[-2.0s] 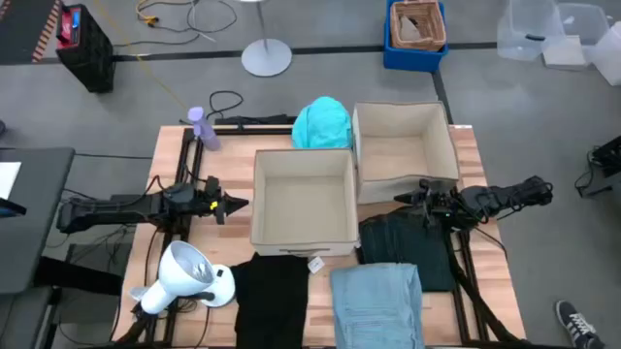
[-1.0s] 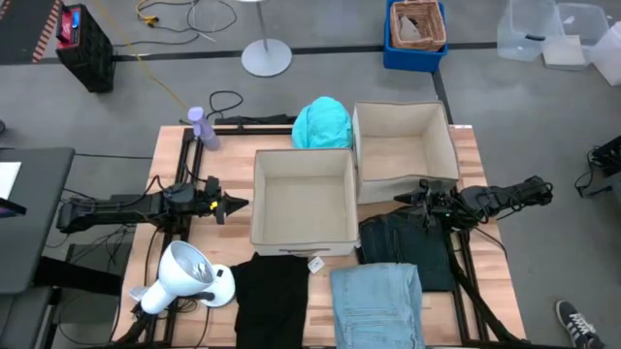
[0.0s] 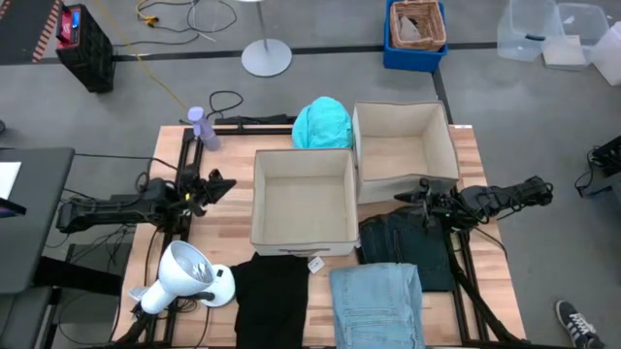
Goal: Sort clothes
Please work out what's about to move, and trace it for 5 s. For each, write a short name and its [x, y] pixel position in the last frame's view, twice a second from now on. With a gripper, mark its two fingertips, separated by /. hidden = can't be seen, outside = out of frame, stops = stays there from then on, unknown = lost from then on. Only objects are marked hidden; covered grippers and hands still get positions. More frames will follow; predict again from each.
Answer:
robot's left gripper: [236, 181]/[236, 181] [233, 151]/[233, 151] [266, 130]/[266, 130] [320, 101]/[320, 101] [334, 88]/[345, 90] [327, 106]/[340, 106] [324, 121]/[337, 122] [321, 126]/[333, 127] [321, 138]/[333, 139] [328, 140]/[328, 140] [336, 117]/[336, 117]
robot's right gripper: [395, 209]/[395, 194] [416, 173]/[413, 161] [443, 153]/[432, 145] [451, 150]/[437, 143] [456, 147]/[441, 141] [438, 158]/[425, 153] stops

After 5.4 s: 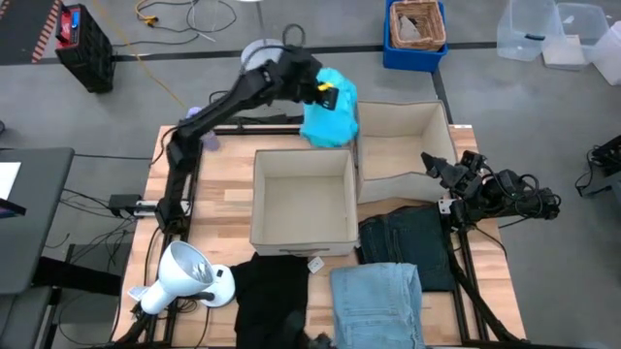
turquoise garment: [329, 108] [355, 110] [381, 112] [394, 118] [394, 128] [392, 139] [394, 153] stops
robot's left gripper: [334, 93]/[334, 93] [344, 64]/[344, 64] [386, 83]/[386, 83] [400, 96]/[400, 96] [404, 114]/[404, 114] [394, 102]/[397, 104] [392, 117]/[400, 123] [332, 126]/[339, 137] [306, 154]/[313, 166] [309, 181]/[314, 194] [314, 182]/[317, 197]
robot's right gripper: [432, 158]/[421, 154] [440, 154]/[427, 150] [484, 142]/[465, 133] [477, 141]/[462, 130] [477, 141]/[462, 129] [481, 142]/[464, 130] [476, 146]/[459, 134] [460, 158]/[443, 147] [435, 176]/[421, 164] [391, 245]/[383, 228] [394, 289]/[396, 269]

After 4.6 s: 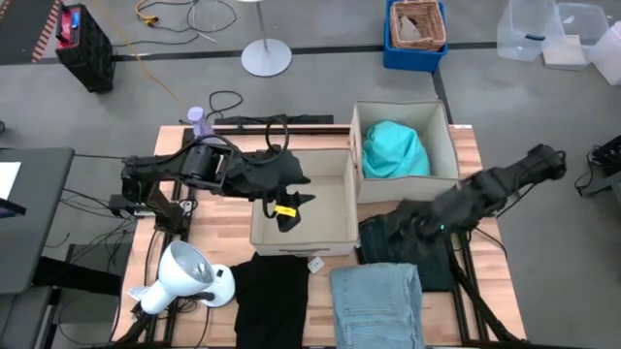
light blue jeans: [377, 307] [377, 307] [377, 307] [377, 307] [376, 307] [376, 307] [377, 307] [379, 302] [379, 288] [388, 260] [399, 182]
robot's left gripper: [310, 182]/[314, 196] [316, 185]/[319, 200] [309, 195]/[313, 208] [293, 202]/[296, 214] [294, 201]/[297, 213] [294, 200]/[297, 211] [294, 196]/[298, 207] stops
robot's right gripper: [390, 266]/[385, 248] [394, 289]/[398, 269] [390, 288]/[395, 269] [385, 285]/[390, 266] [387, 292]/[391, 274] [389, 290]/[392, 273] [391, 285]/[391, 282] [392, 280]/[392, 277] [396, 272]/[395, 270] [420, 247]/[418, 245] [437, 166]/[436, 164]

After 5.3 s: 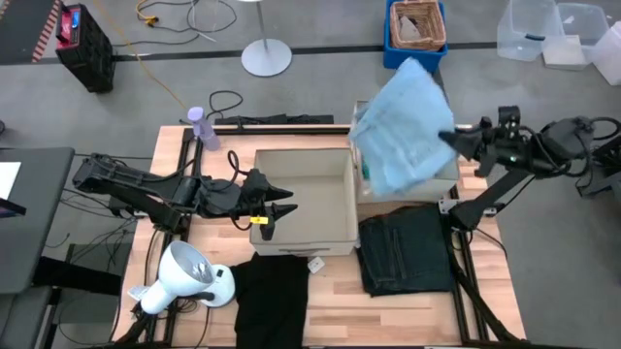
light blue jeans: [404, 130] [413, 112] [401, 117] [401, 125] [410, 132] [404, 135] [406, 141] [413, 144] stops
robot's right gripper: [440, 133]/[440, 132] [446, 109]/[448, 108] [420, 115]/[421, 115] [425, 115]/[427, 115] [412, 113]/[413, 113] [415, 121]/[418, 120] [413, 125]/[433, 122] [406, 127]/[422, 119] [396, 194]/[403, 175] [393, 253]/[397, 232] [385, 289]/[394, 270]

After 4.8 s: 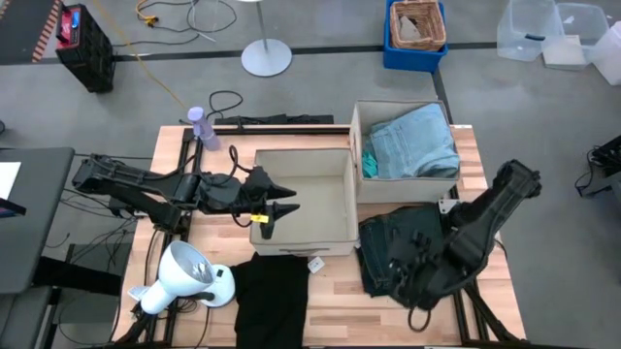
robot's left gripper: [297, 194]/[300, 205] [297, 208]/[298, 220] [295, 218]/[295, 231] [295, 215]/[296, 226] [294, 214]/[295, 226] [293, 214]/[295, 225] [293, 214]/[295, 225] [293, 214]/[295, 226] [292, 217]/[294, 229] [301, 240]/[300, 254] [320, 252]/[318, 267]
robot's right gripper: [386, 280]/[393, 260] [385, 296]/[395, 278] [390, 296]/[394, 275] [389, 291]/[391, 271] [388, 288]/[391, 268] stops

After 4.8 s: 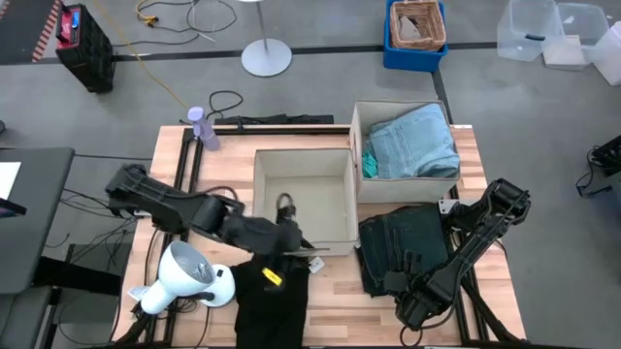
black garment with tag: [272, 301] [272, 301] [272, 301] [272, 301] [272, 301] [272, 300] [272, 300] [275, 301] [283, 305] [300, 304] [334, 282]
robot's left gripper: [313, 248]/[311, 263] [319, 274]/[316, 288] [298, 286]/[293, 300] [291, 286]/[288, 299] [281, 282]/[277, 297] [274, 276]/[272, 295] [273, 277]/[273, 292] [274, 288]/[274, 289] [286, 295]/[286, 296] [297, 303]/[296, 304] [313, 272]/[312, 275]

